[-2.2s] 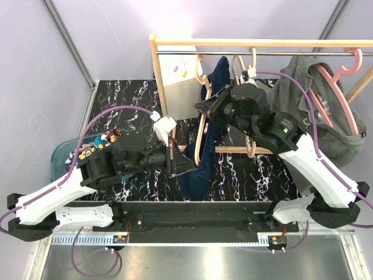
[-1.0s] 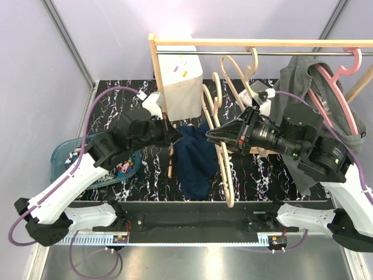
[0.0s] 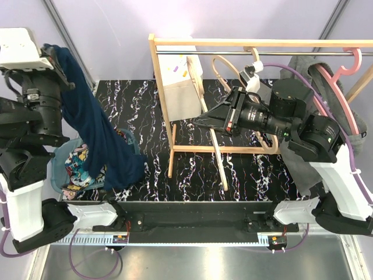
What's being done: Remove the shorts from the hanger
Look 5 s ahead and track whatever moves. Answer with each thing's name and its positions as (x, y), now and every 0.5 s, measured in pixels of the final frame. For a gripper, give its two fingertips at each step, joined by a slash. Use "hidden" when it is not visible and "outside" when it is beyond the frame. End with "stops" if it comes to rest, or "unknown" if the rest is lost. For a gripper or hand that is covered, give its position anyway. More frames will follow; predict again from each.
navy blue shorts: (98, 125) (102, 124) (89, 125) (74, 136) (104, 154) (106, 155) (110, 156) stops
beige hanger: (207, 121) (198, 122) (198, 122) (199, 122) (202, 125) (202, 116) (204, 108) (206, 100) (202, 95) (207, 91) (218, 88)
beige hanger: (245, 101) (245, 101) (245, 101) (244, 100) (244, 100) (243, 100) (243, 100) (246, 97) (247, 95) (252, 93) (259, 93)
wooden clothes rack: (262, 102) (262, 102) (262, 102) (262, 102) (262, 102) (262, 102) (262, 102) (264, 100) (264, 98) stops
robot's left gripper: (52, 47)/(52, 47) (43, 61)/(43, 61) (9, 50)/(9, 50) (25, 73)/(25, 73) (103, 124)/(103, 124) (91, 148)/(103, 129) (96, 147)/(107, 129) (108, 148)/(118, 133) (108, 147)/(119, 134) stops
robot's right gripper: (195, 121)/(197, 122) (181, 124)/(183, 125) (186, 119)/(187, 121) (183, 120)/(185, 122) (189, 125)/(191, 126) (190, 113)/(192, 115) (193, 105)/(194, 106) (195, 96)/(197, 98) (191, 91)/(192, 93) (193, 86)/(194, 88) (206, 85)/(208, 87)

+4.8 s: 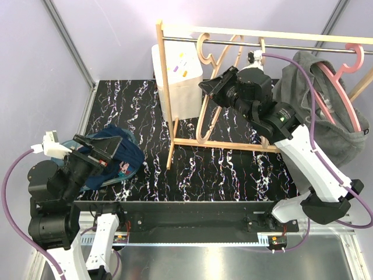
navy blue shorts: (111, 156) (111, 156) (111, 156) (111, 156) (110, 156) (108, 156) (106, 157) (105, 156) stops
beige hanger: (262, 93) (256, 92) (255, 93) (256, 93) (258, 93) (258, 91) (259, 91) (258, 93) (256, 94) (255, 94) (250, 91)
grey shorts: (316, 117) (313, 117) (314, 117) (314, 117) (312, 117) (312, 117) (312, 117) (312, 117) (311, 117) (307, 116) (303, 117)
robot's left gripper: (109, 148)/(119, 136) (110, 149)/(120, 137) (110, 150)/(121, 138) (111, 151)/(124, 136) (115, 147)/(121, 139) (108, 176)/(116, 161) (100, 149)/(110, 132) (166, 158)/(184, 156) (168, 164)/(183, 172) (153, 162)/(167, 176) (150, 161)/(164, 178)
robot's right gripper: (203, 85)/(205, 86) (207, 81)/(210, 83) (205, 94)/(218, 100) (205, 98)/(226, 107) (232, 96)/(252, 101) (254, 103)/(271, 105) (266, 111)/(282, 114) (267, 78)/(295, 85) (294, 74)/(326, 83) (325, 86)/(355, 99) (313, 97)/(337, 106)

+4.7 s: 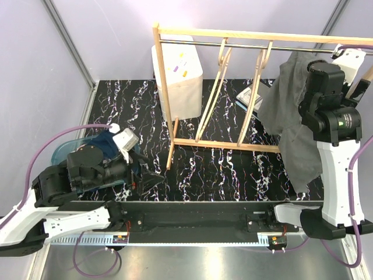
beige hanger: (213, 89) (207, 87) (210, 86) (212, 85) (212, 88) (214, 89) (217, 90) (219, 90) (222, 90) stops
beige hanger: (255, 93) (246, 90) (250, 89) (250, 87) (249, 89) (251, 91) (255, 93) stops
grey shorts: (304, 116) (301, 118) (297, 119) (292, 108) (290, 100) (295, 90) (287, 113) (270, 141) (257, 156) (260, 157) (264, 157)
pink hanger: hidden (320, 87) (319, 87) (317, 80) (318, 77) (322, 75) (314, 99) (292, 120) (277, 135) (280, 139) (286, 139)
robot's left gripper: (150, 161)/(164, 177) (152, 161)/(166, 178) (149, 162)/(163, 177) (145, 161)/(160, 176) (143, 160)/(159, 176) (147, 162)/(161, 180) (154, 164)/(166, 183) (181, 171)/(188, 190) (240, 184)/(250, 207) (260, 183)/(269, 199) (258, 178)/(267, 193)
robot's right gripper: (322, 90)/(351, 101) (301, 103)/(317, 109) (306, 100)/(307, 101) (306, 94)/(306, 94) (307, 92)/(307, 92) (309, 89)/(309, 89) (310, 113)/(310, 113) (279, 131)/(279, 131) (271, 147)/(271, 147) (273, 151)/(273, 151) (277, 148)/(277, 148)

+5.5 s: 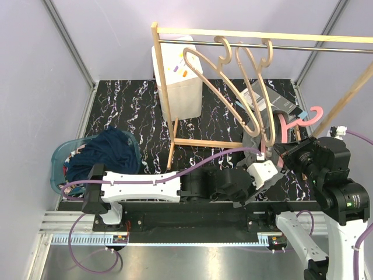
beige hanger: (222, 88) (221, 89) (220, 90) (218, 91) (218, 91) (216, 91) (213, 90) stops
grey shorts: (263, 156) (252, 159) (240, 163) (229, 165) (205, 154) (129, 133) (76, 120) (100, 125) (98, 148) (103, 155) (104, 156)
pink hanger: (286, 138) (276, 145) (271, 152) (268, 164) (275, 163) (268, 167) (270, 160) (271, 155) (270, 149) (274, 151) (284, 141)
robot's left gripper: (258, 188)/(258, 188) (233, 198)/(233, 198) (218, 199)/(218, 199) (203, 176)/(203, 176) (176, 154)/(176, 154) (106, 111)/(106, 111) (58, 77)/(58, 77) (61, 77)/(61, 77) (52, 112)/(52, 112) (102, 148)/(102, 148) (99, 155)/(116, 140)
robot's right gripper: (276, 146)/(276, 146) (275, 145)/(275, 145) (269, 151)/(269, 151) (269, 168)/(269, 168) (274, 168)/(274, 168) (268, 171)/(268, 171) (272, 165)/(272, 165) (273, 159)/(273, 159) (272, 152)/(272, 152) (273, 154)/(273, 154) (281, 156)/(281, 156)

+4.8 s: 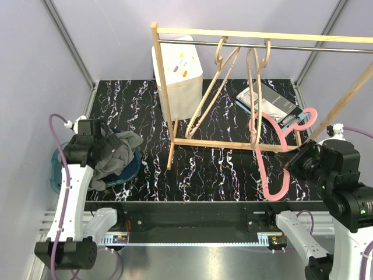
pink hanger: (279, 153) (289, 126) (298, 98) (295, 89) (291, 89) (289, 88) (287, 87) (289, 89) (296, 94) stops
robot's left gripper: (99, 158)/(117, 144) (124, 153)/(141, 144) (157, 165)/(170, 165) (159, 163)/(167, 168) (158, 167)/(165, 174) (157, 167)/(164, 175) (156, 167)/(163, 176) (154, 169)/(162, 179) (154, 170)/(162, 180) (155, 169)/(164, 178) (154, 162)/(162, 170)
robot's right gripper: (278, 155)/(278, 155) (284, 151)/(284, 151) (296, 110)/(296, 110) (287, 101)/(287, 101) (283, 99)/(283, 99) (282, 97)/(282, 97) (278, 92)/(278, 92) (284, 97)/(284, 97) (283, 105)/(293, 109) (289, 122)/(309, 135) (275, 147)/(290, 162)

